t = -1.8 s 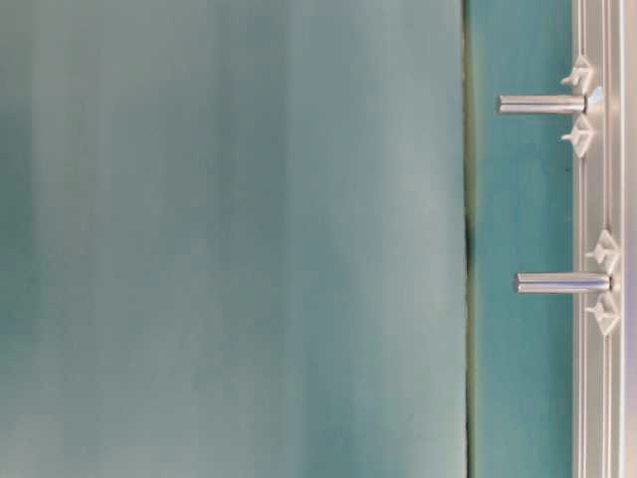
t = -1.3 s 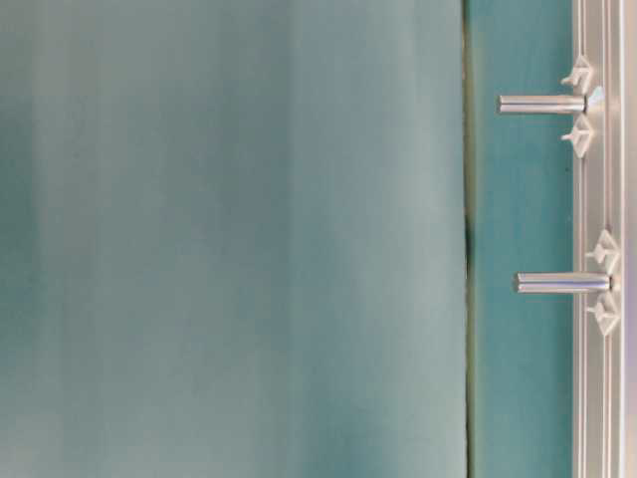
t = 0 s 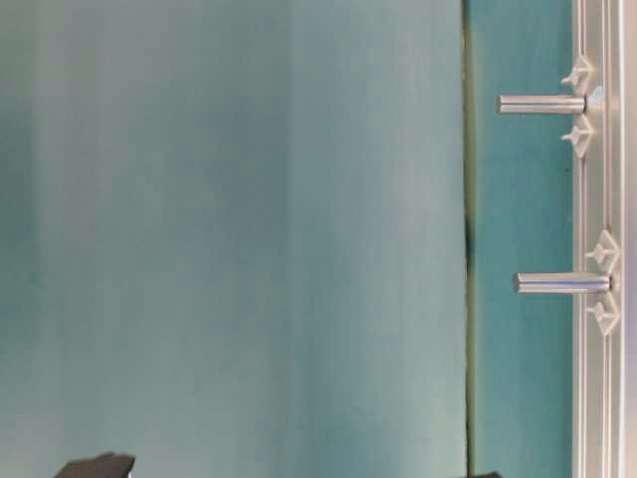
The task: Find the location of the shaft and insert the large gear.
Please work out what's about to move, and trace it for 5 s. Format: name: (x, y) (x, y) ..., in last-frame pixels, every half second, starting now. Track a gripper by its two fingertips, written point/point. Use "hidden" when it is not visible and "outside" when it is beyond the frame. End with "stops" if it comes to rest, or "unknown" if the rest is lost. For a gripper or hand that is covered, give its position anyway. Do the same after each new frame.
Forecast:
black robot gripper: outside (540, 459)/(534, 453) (586, 410)/(579, 403) outside outside outside outside outside outside outside outside

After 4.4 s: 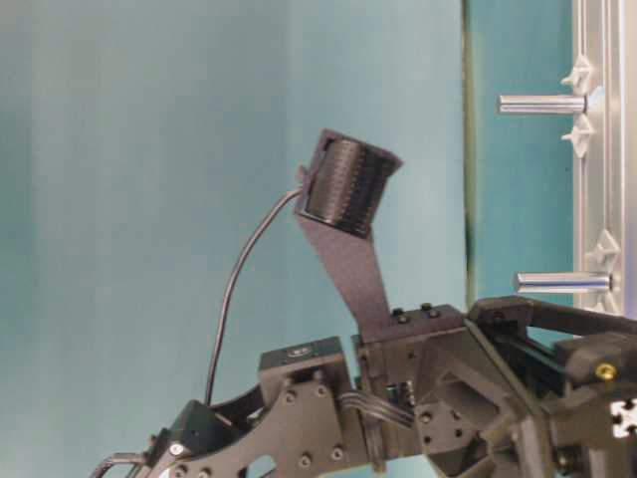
large blue gear: hidden hidden hidden hidden hidden hidden hidden hidden (547, 224) (465, 181) (413, 138)
black robot gripper: outside outside outside outside outside outside outside outside (545, 229)/(528, 220) (457, 186)/(446, 180) (405, 143)/(397, 139)

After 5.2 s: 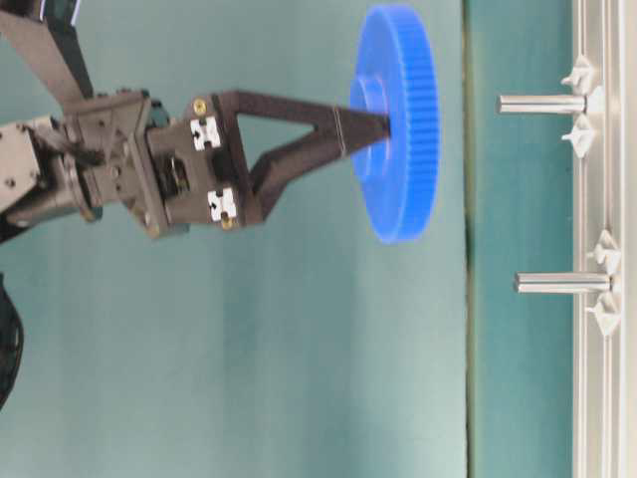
large blue gear: (396, 122) (434, 101) (467, 84) (478, 91) (486, 95) (494, 98) (499, 101) (499, 102) (511, 102) (554, 102) (566, 102)
black robot gripper: (389, 126)/(382, 123) (427, 103)/(417, 102) (461, 82)/(449, 87) (474, 87)/(460, 93) (483, 90)/(467, 97) (492, 92)/(475, 100) (497, 95)/(481, 102) (496, 97)/(480, 104) (493, 101)/(475, 107) (481, 111)/(458, 116) (472, 105)/(446, 112)

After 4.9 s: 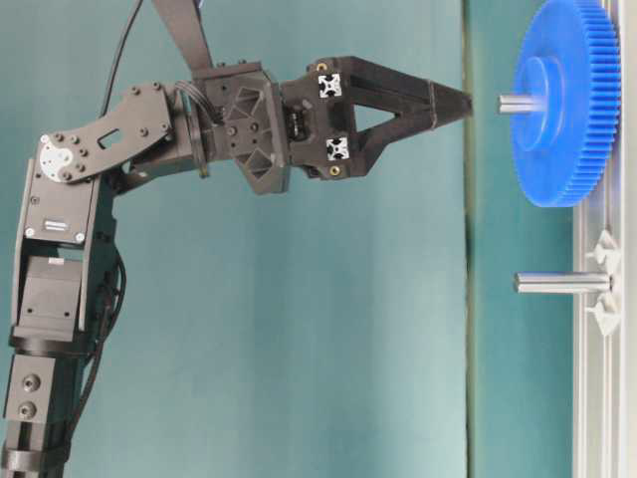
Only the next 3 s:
black robot gripper: (472, 105)/(446, 112) (472, 104)/(446, 111) (463, 86)/(439, 95) (448, 81)/(425, 90) (442, 79)/(420, 89) stops

